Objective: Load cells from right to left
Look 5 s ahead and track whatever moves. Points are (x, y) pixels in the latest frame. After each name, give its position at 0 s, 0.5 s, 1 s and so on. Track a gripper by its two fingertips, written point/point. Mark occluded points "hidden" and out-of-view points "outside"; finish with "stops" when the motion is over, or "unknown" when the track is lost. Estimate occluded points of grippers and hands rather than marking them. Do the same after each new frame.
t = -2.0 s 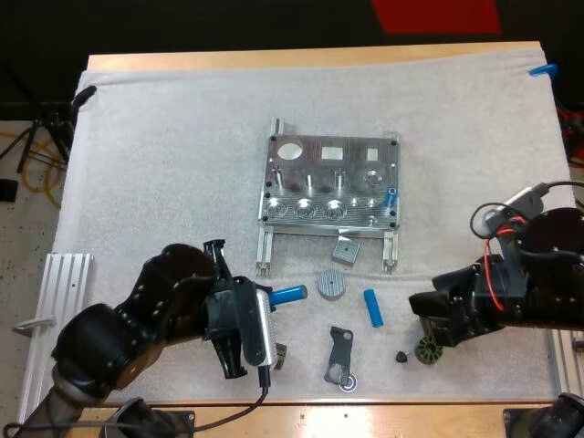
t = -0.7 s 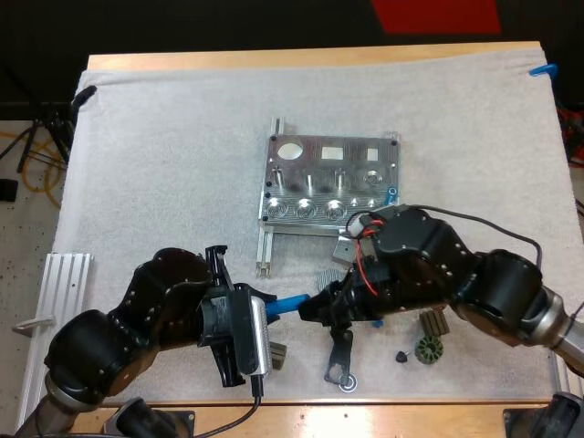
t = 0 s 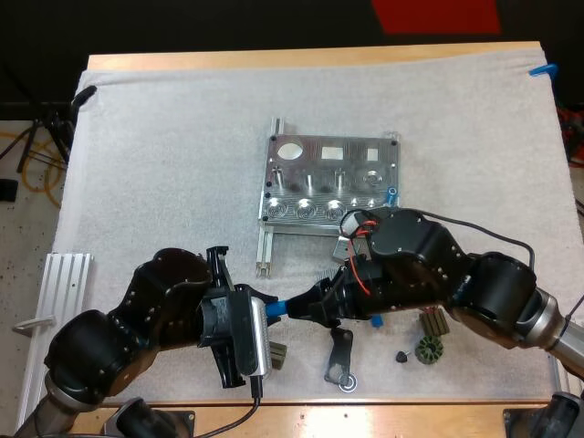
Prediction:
blue cylindrical battery cell: (287, 306) (287, 306) (287, 306) (289, 307) (301, 315) (331, 318) (351, 296) (366, 261) hidden hidden hidden
robot's left gripper: (277, 298)/(282, 315) (278, 298)/(282, 314) (277, 298)/(282, 315) (276, 294)/(283, 319) (264, 295)/(278, 346) (241, 285)/(273, 322) (231, 246)/(274, 267) (231, 239)/(275, 259) stops
robot's right gripper: (290, 308)/(309, 286) (287, 307)/(307, 287) (291, 301)/(299, 292) (291, 301)/(299, 292) (305, 312)/(312, 301) (330, 315)/(337, 303) (352, 300)/(359, 287) (365, 264)/(371, 250) (374, 232)/(380, 217) (378, 212)/(384, 199) (367, 201)/(371, 188)

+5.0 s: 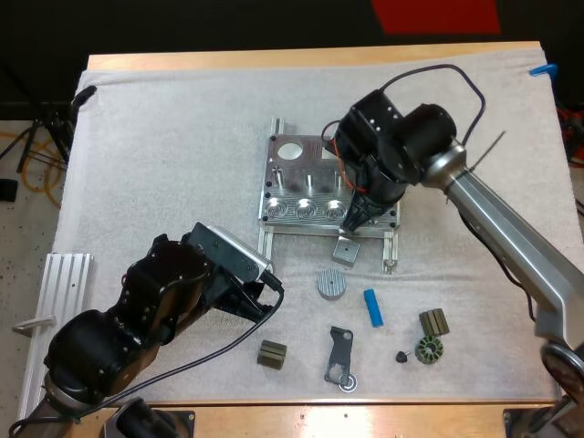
robot's right gripper: (367, 201)/(371, 188) (373, 186)/(379, 175) (371, 190)/(376, 179) (369, 192)/(374, 181) (372, 192)/(377, 181) (371, 192)/(376, 181) (363, 203)/(376, 178) (366, 183)/(380, 156) (370, 183)/(384, 157) (370, 185)/(384, 159) (376, 178)/(390, 152)

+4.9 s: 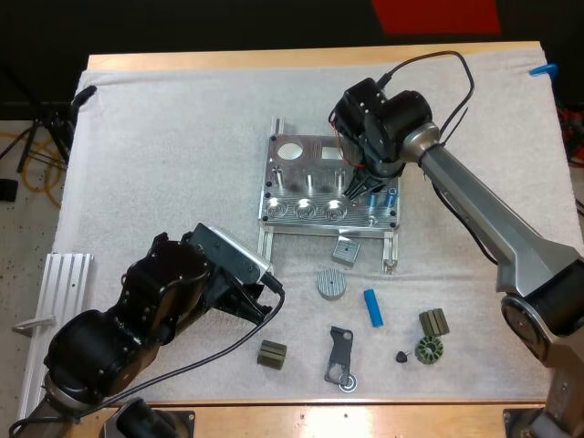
robot's left gripper: (231, 237)/(275, 260) (231, 237)/(275, 260) (235, 239)/(278, 263) (248, 244)/(286, 276) (253, 238)/(282, 282) (273, 251)/(294, 302) (324, 265)/(331, 318) (367, 270)/(353, 316) (390, 273)/(363, 307) (401, 276)/(372, 303) (400, 283)/(370, 308)
robot's right gripper: (376, 178)/(390, 152) (375, 186)/(392, 162) (385, 190)/(407, 165) (406, 200)/(431, 172) (423, 228)/(449, 200) (455, 302)/(480, 277) (473, 326)/(497, 299) (475, 325)/(500, 298) stops

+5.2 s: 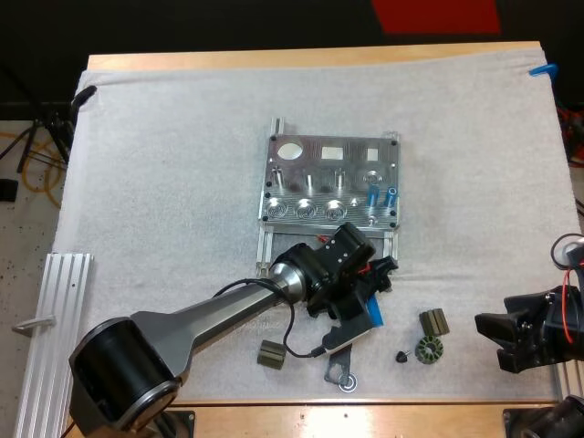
blue cylindrical battery cell: (373, 308) (374, 308) (379, 303) (372, 289) (353, 280) (343, 281) (337, 282) (336, 281) (337, 280) (340, 276) (345, 273)
robot's left gripper: (402, 283)/(372, 308) (394, 295)/(383, 304) (393, 296)/(384, 304) (386, 275)/(380, 286) (363, 267)/(362, 281) (345, 265)/(346, 282) (337, 269)/(338, 285) (337, 269)/(338, 285) (336, 269)/(337, 285) (336, 269)/(337, 286) (342, 261)/(344, 278)
robot's right gripper: (476, 324)/(502, 297) (477, 324)/(501, 296) (477, 324)/(501, 296) (481, 319)/(507, 291) (477, 299)/(506, 273) (430, 293)/(452, 269) (395, 283)/(412, 262) (345, 301)/(363, 280) (335, 295)/(356, 275) (342, 288)/(364, 267) (341, 287)/(363, 266)

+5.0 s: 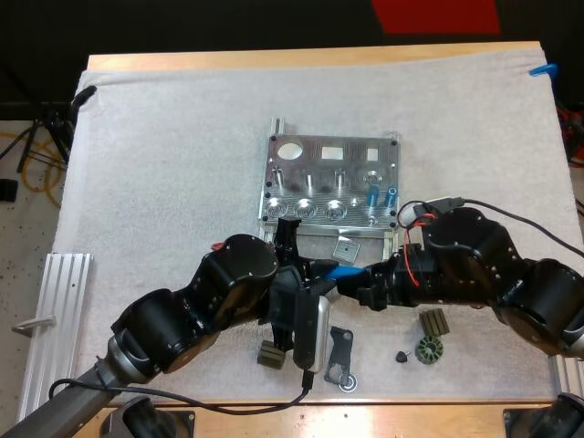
blue cylindrical battery cell: (345, 273) (342, 274) (338, 275) (335, 276) (354, 281) (373, 285) (380, 270) (384, 250) (378, 244) (372, 238) hidden
robot's left gripper: (342, 261)/(344, 278) (342, 262)/(343, 278) (342, 262)/(343, 278) (334, 249)/(342, 293) (278, 278)/(294, 322) (264, 299)/(288, 337) (270, 307)/(292, 346) (263, 305)/(288, 342) (219, 271)/(258, 288) (222, 267)/(261, 282) (216, 275)/(255, 292)
robot's right gripper: (341, 287)/(363, 266) (339, 280)/(352, 267) (341, 278)/(350, 269) (341, 279)/(349, 269) (351, 292)/(358, 281) (373, 290)/(381, 277) (385, 283)/(392, 270) (382, 255)/(388, 240) (384, 247)/(390, 232) (377, 242)/(382, 227) (356, 206)/(359, 191)

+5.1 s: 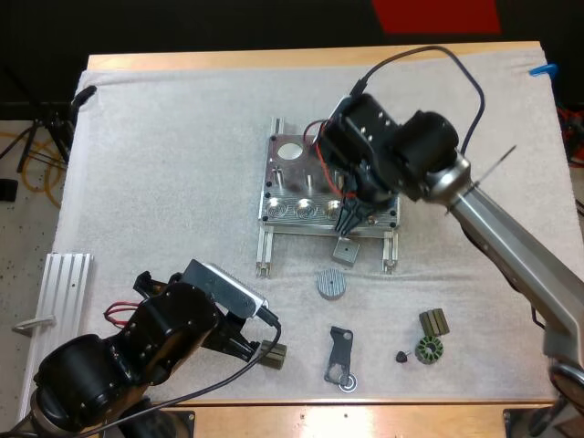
robot's right gripper: (353, 196)/(357, 181) (364, 188)/(367, 174) (360, 191)/(362, 178) (356, 195)/(357, 183) (355, 197)/(357, 185) (359, 198)/(361, 186) (362, 197)/(363, 185) (362, 197)/(363, 184) (360, 199)/(361, 187) stops

